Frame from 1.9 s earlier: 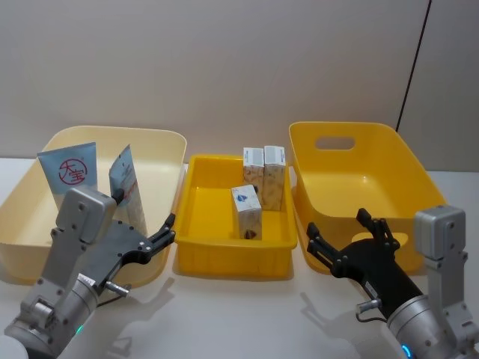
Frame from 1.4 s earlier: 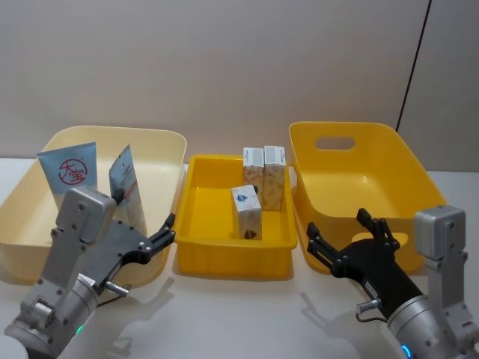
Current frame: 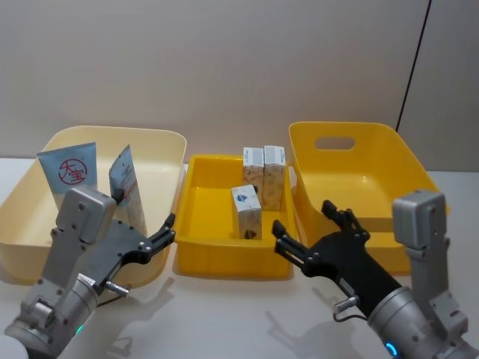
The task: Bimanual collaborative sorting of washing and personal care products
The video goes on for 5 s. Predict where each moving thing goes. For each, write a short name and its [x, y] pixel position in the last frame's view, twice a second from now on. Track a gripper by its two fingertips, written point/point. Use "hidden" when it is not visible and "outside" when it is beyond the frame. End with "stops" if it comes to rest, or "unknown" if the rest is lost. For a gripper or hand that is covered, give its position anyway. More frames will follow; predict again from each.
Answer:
small white carton with blue logo: [247, 213] [247, 213] [247, 213] [247, 213] [247, 213] [247, 213] [247, 213] [245, 212] [238, 212] [236, 213] [236, 207]
robot's right gripper: [277, 226]/[325, 206] [242, 226]/[290, 204] [225, 215]/[272, 194] [244, 212]/[289, 193] [241, 207]/[285, 190] [232, 207]/[276, 189] [222, 211]/[264, 192] [215, 213]/[255, 194] [222, 209]/[243, 199] [223, 208]/[240, 200] [221, 204]/[238, 196]

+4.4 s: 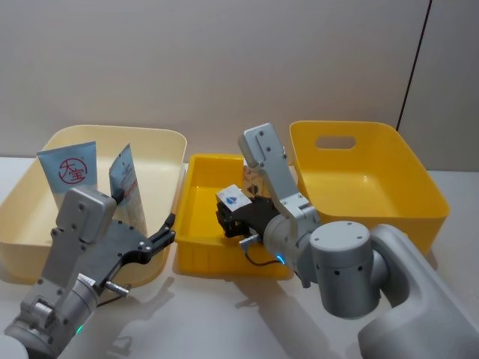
small white carton with blue logo: [237, 212] [234, 213] [242, 182] [298, 131] [357, 91] [384, 142] [375, 211] [378, 220] [380, 229] [382, 235] [382, 235]
robot's left gripper: [121, 188]/[171, 212] [121, 188]/[171, 212] [121, 188]/[171, 213] [121, 188]/[170, 212] [121, 188]/[171, 212] [121, 188]/[171, 213] [121, 188]/[171, 212] [121, 188]/[171, 212] [121, 186]/[170, 211] [134, 185]/[182, 214] [138, 183]/[186, 214]
robot's right gripper: [223, 208]/[240, 200] [221, 208]/[238, 200] [228, 170]/[246, 162] [268, 102]/[288, 95] [342, 73]/[364, 69] [376, 117]/[397, 114] [369, 155]/[406, 150] [364, 167]/[413, 160] [364, 170]/[413, 163] stops

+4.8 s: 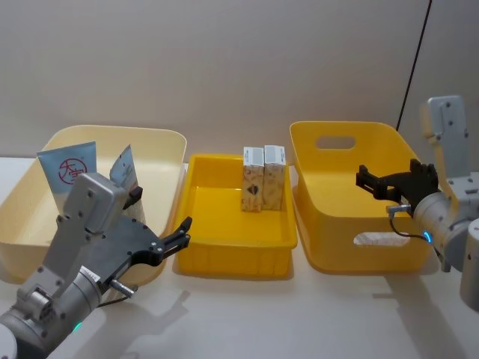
robot's left gripper: [140, 186]/[188, 216] [120, 176]/[172, 205] [86, 177]/[142, 201] [84, 188]/[135, 211] [89, 181]/[135, 205] [100, 176]/[144, 199] [108, 172]/[150, 196] [113, 172]/[147, 192] [122, 177]/[138, 186] stops

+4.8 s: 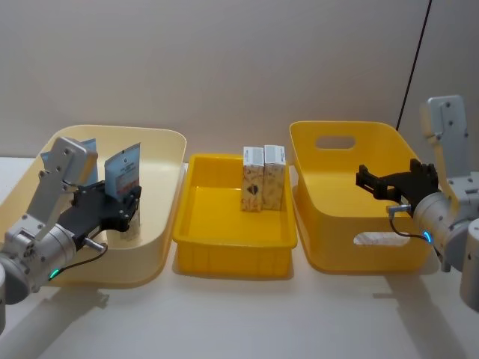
blue and white cleanser tube: [124, 192] [124, 192] [125, 190] [128, 183] [132, 176] [133, 166] [134, 153] [144, 124] [152, 114] [167, 106] [185, 98]
robot's left gripper: [123, 178]/[136, 185] [123, 178]/[136, 185] [123, 178]/[136, 185] [128, 164]/[141, 172] [133, 158]/[146, 166] [134, 149]/[146, 157] [136, 127]/[148, 135] [147, 100]/[159, 110] [156, 88]/[168, 99] [169, 81]/[180, 92] [190, 71]/[200, 82]
robot's right gripper: [364, 171]/[413, 164] [364, 171]/[413, 164] [364, 171]/[413, 164] [364, 171]/[413, 164] [364, 171]/[413, 164] [364, 171]/[413, 164] [364, 171]/[413, 164] [355, 156]/[404, 147] [335, 116]/[385, 104] [315, 108]/[363, 90] [268, 154]/[311, 128]

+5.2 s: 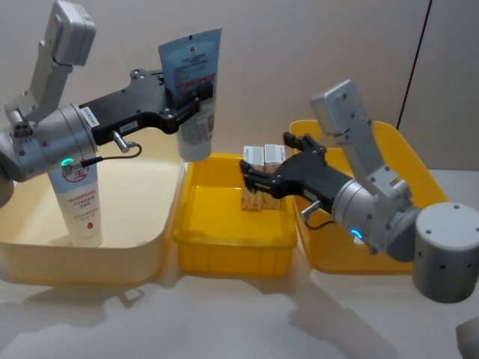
blue and white cleanser tube: [192, 95] [202, 94] [207, 98] [210, 100] [209, 101] [208, 102] [208, 102] [208, 102] [207, 102] [216, 99] [249, 93]
robot's left gripper: [199, 68]/[209, 80] [210, 68]/[219, 80] [216, 73]/[225, 85] [218, 76]/[228, 88] [217, 76]/[226, 88] [216, 75]/[225, 87] [215, 75]/[225, 87] [215, 75]/[225, 87] [214, 71]/[229, 90] [207, 63]/[236, 99] [205, 62]/[237, 101]
robot's right gripper: [247, 165]/[289, 137] [216, 164]/[257, 137] [203, 155]/[245, 129] [189, 152]/[232, 123] [180, 148]/[222, 118] [182, 141]/[212, 120] [183, 140]/[210, 120] [183, 139]/[209, 120] [183, 140]/[209, 120] [186, 138]/[212, 119] [230, 130]/[255, 111]

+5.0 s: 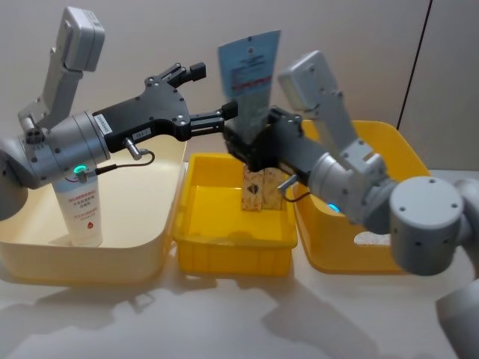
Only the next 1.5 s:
blue and white cleanser tube: [249, 93] [328, 77] [384, 67] [407, 116]
robot's right gripper: [230, 130]/[255, 111] [302, 113]/[329, 95] [361, 98]/[390, 83] [382, 102]/[423, 82]

